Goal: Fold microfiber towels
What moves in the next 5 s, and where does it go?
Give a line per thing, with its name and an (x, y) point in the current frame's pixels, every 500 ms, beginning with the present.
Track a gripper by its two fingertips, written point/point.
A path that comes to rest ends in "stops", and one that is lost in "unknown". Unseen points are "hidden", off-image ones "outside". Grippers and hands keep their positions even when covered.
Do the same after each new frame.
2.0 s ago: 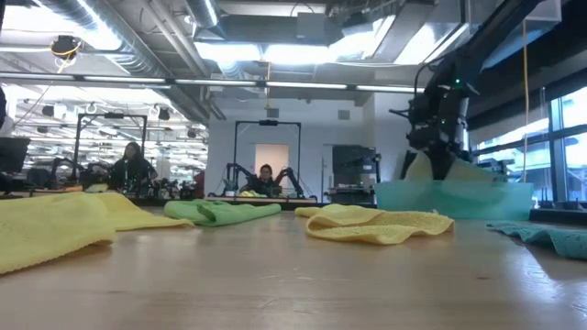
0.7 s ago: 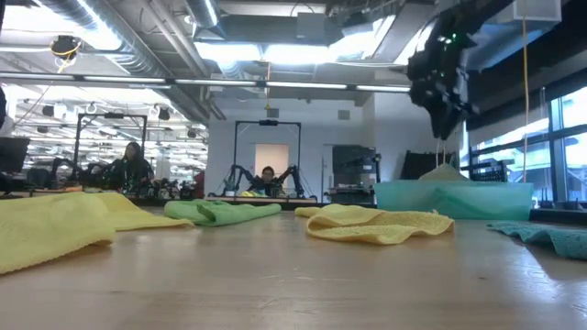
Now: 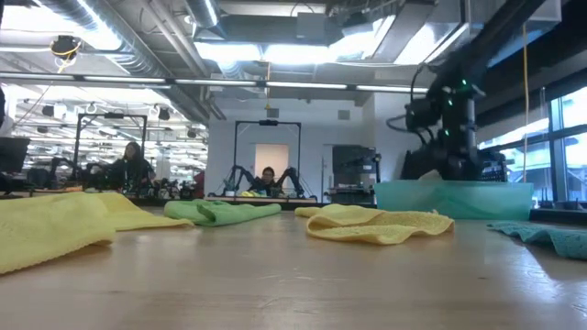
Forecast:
teal plastic bin: (454, 200) (448, 200) (437, 200) (437, 200) (437, 200) (437, 200) (437, 200) (437, 200) (436, 199) (430, 197) (430, 199)
folded pale yellow towel: (444, 190) (440, 195) (431, 192) (431, 189) (432, 193) (433, 196) (433, 195) (433, 195) (433, 195) hidden hidden
robot's right gripper: (454, 202)/(464, 201) (438, 216)/(451, 217) (382, 171)/(392, 178) (399, 161)/(406, 162) (442, 192)/(446, 191) (453, 212)/(457, 211) (427, 151)/(432, 151) (440, 146)/(445, 150) (430, 207)/(439, 209) (428, 200)/(436, 203) (346, 105)/(350, 111)

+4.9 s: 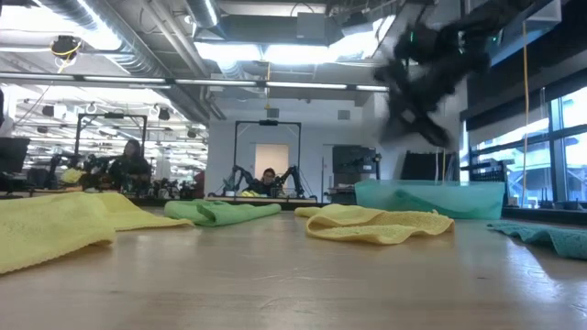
teal plastic bin: (430, 199) (430, 199) (439, 199) (455, 198) stops
robot's left gripper: outside outside outside outside (262, 1)/outside (236, 106)/(242, 103) (196, 172)/(213, 166) (188, 198)/(215, 189) (197, 218)/(225, 208) (206, 224)/(231, 213) (214, 205)/(215, 205)
robot's right gripper: (371, 136)/(376, 142) (330, 145)/(332, 145) (365, 190)/(366, 190) (387, 186)/(388, 186) (352, 133)/(354, 136) (358, 62)/(358, 70) (408, 36)/(409, 45) (435, 32)/(436, 43) (436, 19)/(436, 31) (435, 21)/(435, 33) (428, 30)/(429, 42)

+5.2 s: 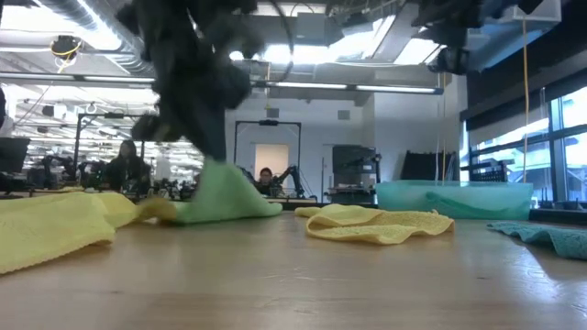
green microfiber towel: (223, 197) (172, 148) (105, 138) (92, 142) (88, 144) (85, 146) (103, 146) (154, 144) (200, 141) (229, 129) (238, 122)
robot's left gripper: (220, 161)/(220, 161) (155, 41)/(155, 41) outside outside outside outside outside (9, 48)/(9, 48) (115, 63)/(115, 63) (142, 45)/(142, 45) (152, 24)/(152, 24)
robot's right gripper: (410, 25)/(409, 36) (335, 64)/(333, 74) (229, 98)/(228, 116) (194, 171)/(194, 180) (184, 206)/(187, 208) (180, 211)/(181, 212) (183, 179)/(183, 180) (258, 73)/(258, 73) (277, 58)/(277, 58) (286, 44)/(286, 44) (291, 40)/(291, 40)

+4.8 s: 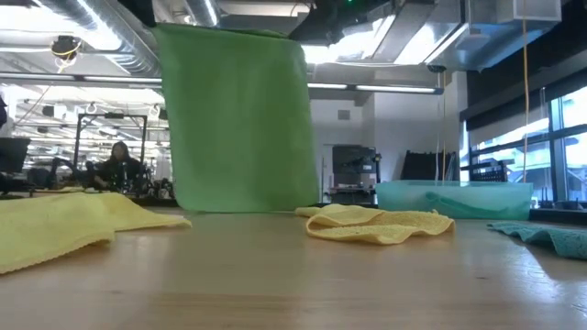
green microfiber towel: (238, 122) (238, 121) (269, 113) (341, 154) (376, 202) (385, 222) (390, 237) (433, 235) (478, 232) (518, 225) (518, 225)
golden yellow towel: (376, 225) (376, 225) (376, 225) (380, 225) hidden hidden hidden hidden hidden (503, 220) (503, 220)
robot's left gripper: (152, 26)/(152, 26) (154, 25)/(154, 25) (156, 8)/(156, 8) (155, 33)/(155, 33) (158, 76)/(158, 76) (112, 94)/(112, 94) (26, 93)/(26, 93) (9, 12)/(9, 12) outside outside outside
robot's right gripper: (291, 39)/(291, 39) (300, 43)/(300, 43) (372, 41)/(372, 42) (515, 53)/(514, 54) (460, 88)/(460, 89) (481, 81)/(477, 92) (416, 125)/(410, 141) (397, 222)/(396, 226) (585, 221)/(570, 227) (561, 184)/(550, 188) (420, 35)/(414, 52)

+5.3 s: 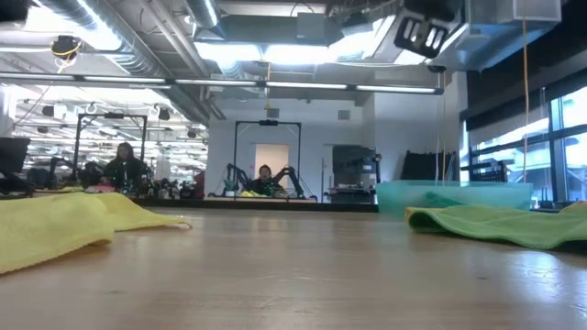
yellow towel with tag: (61, 225) (88, 229) (128, 234) (128, 234) (129, 234) (136, 234) (154, 237) (154, 237) (154, 237) (154, 237) (181, 239)
robot's left gripper: outside outside (391, 101)/(404, 67) (203, 162)/(200, 158) (186, 211)/(186, 211) (227, 214)/(227, 214) (266, 173)/(266, 173) (210, 145)/(210, 145) (150, 23)/(150, 23) outside outside
robot's right gripper: outside outside (441, 29)/(437, 41) (438, 5)/(433, 20) outside/(450, 5) (441, 1)/(438, 16) (432, 1)/(431, 17) (407, 21)/(402, 36) (289, 60)/(286, 72) (212, 158)/(214, 163) (273, 224)/(274, 226)

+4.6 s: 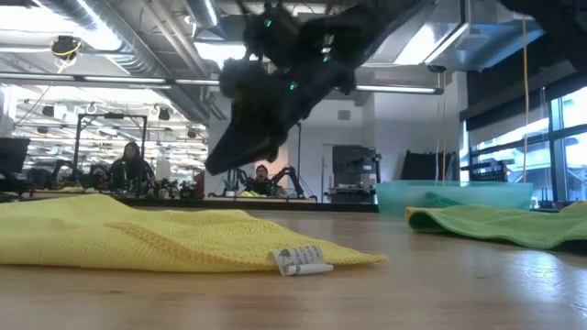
yellow towel with tag: (154, 237) (188, 239) (249, 236) (309, 234) (309, 234) (311, 234) (323, 234) (335, 235) stops
robot's left gripper: outside outside outside (145, 91)/(147, 78) (172, 170)/(179, 150) (172, 214)/(179, 196) (204, 218)/(212, 199) (223, 210)/(232, 194) (219, 224)/(228, 209) (221, 221)/(229, 211) (222, 216)/(222, 216)
robot's right gripper: (208, 169)/(211, 173) (309, 234)/(308, 235) (371, 202)/(369, 203) (334, 53)/(332, 70) (437, 32)/(423, 70) (485, 32)/(466, 73) (498, 34)/(477, 75) (497, 40)/(473, 80) (538, 71)/(504, 110) outside/(573, 165) outside/(555, 237)

